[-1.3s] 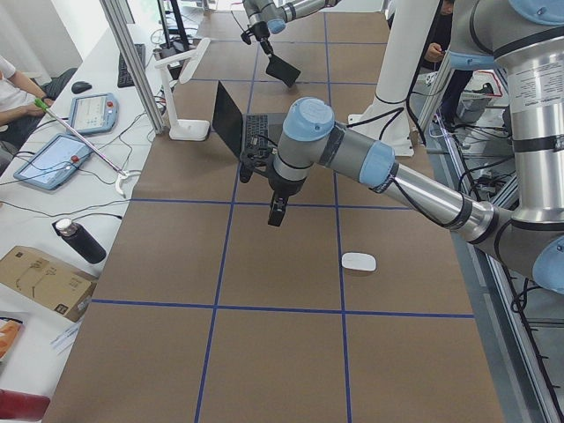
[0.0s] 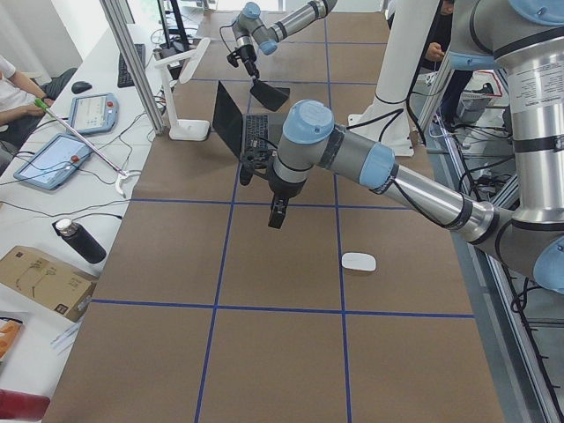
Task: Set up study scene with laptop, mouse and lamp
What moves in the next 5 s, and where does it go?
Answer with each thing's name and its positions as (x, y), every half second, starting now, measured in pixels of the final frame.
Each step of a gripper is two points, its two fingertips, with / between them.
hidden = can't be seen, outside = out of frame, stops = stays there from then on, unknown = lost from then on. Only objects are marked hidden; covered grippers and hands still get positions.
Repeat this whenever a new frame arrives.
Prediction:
robot's left gripper: (272, 224)/(278, 195) (272, 225)/(278, 196) (275, 227)/(281, 198) (276, 229)/(282, 200) (279, 233)/(284, 203) (282, 236)/(286, 205) (283, 238)/(286, 207) (281, 231)/(283, 202) (282, 234)/(287, 208) (297, 248)/(301, 223) (313, 249)/(314, 225)
robot's right gripper: (257, 84)/(258, 85) (247, 78)/(253, 84) (238, 66)/(245, 75) (238, 57)/(245, 64) (249, 50)/(256, 55) (258, 39)/(266, 40) (267, 24)/(269, 21) (273, 20)/(271, 16) (277, 19)/(273, 13) stops

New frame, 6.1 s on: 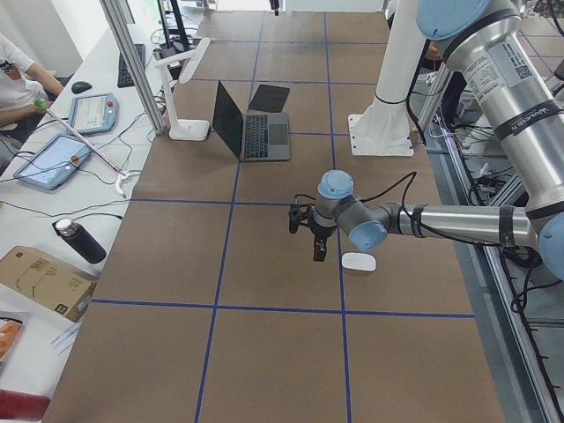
white computer mouse: (359, 262) (359, 262) (359, 262) (359, 262) (358, 261) (358, 260) (355, 248) (352, 233) (346, 215) (337, 190) (327, 168)
robot's left gripper: (321, 259)/(320, 236) (337, 263)/(336, 240) (348, 268)/(348, 246) (351, 271)/(352, 249) (353, 271)/(354, 250) (353, 268)/(354, 254) (351, 258)/(352, 244) (346, 242)/(347, 229) (341, 215)/(342, 202) (332, 196)/(333, 184) (324, 176)/(325, 165)

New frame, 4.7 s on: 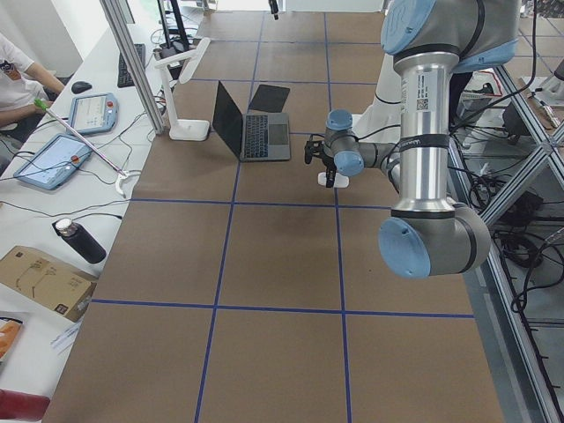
white computer mouse: (333, 180) (323, 159) (313, 139) (305, 122) (297, 108) (288, 100) (279, 93) (274, 89) (272, 90) (271, 92) (269, 95)
robot's left gripper: (328, 187)/(329, 175) (320, 169)/(321, 158) (308, 146)/(309, 136) (299, 129)/(300, 120) (293, 112)/(294, 103) (283, 101)/(285, 93) (274, 95)/(276, 88) (270, 93)/(272, 86) (267, 94)/(270, 87) (265, 97)/(268, 90) (265, 100)/(267, 93)
robot's right gripper: (277, 20)/(274, 14) (277, 21)/(274, 15) (276, 22)/(273, 17) (275, 23)/(271, 18) (274, 24)/(270, 19) (273, 25)/(270, 20) (271, 28)/(268, 22) stops

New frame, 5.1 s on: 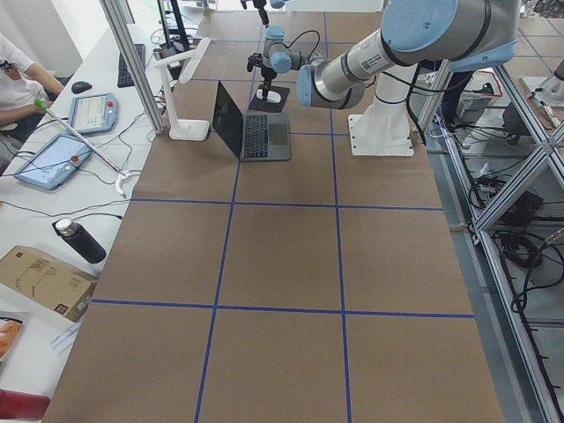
robot's left gripper: (265, 101)/(267, 94) (266, 103)/(267, 95) (266, 103)/(267, 95) (266, 103)/(267, 93) (266, 98)/(267, 87) (266, 95)/(267, 83) (263, 117)/(266, 103) (250, 158)/(256, 142) (240, 220)/(250, 199) (244, 255)/(253, 230) (246, 259)/(254, 233)
robot's right gripper: (269, 30)/(266, 25) (269, 30)/(266, 25) (269, 30)/(266, 25) (269, 30)/(266, 25) (269, 30)/(266, 25) (267, 30)/(264, 24) (265, 29)/(261, 23) (261, 28)/(257, 22) (258, 25)/(255, 19) (259, 21)/(256, 14) (260, 20)/(257, 12)

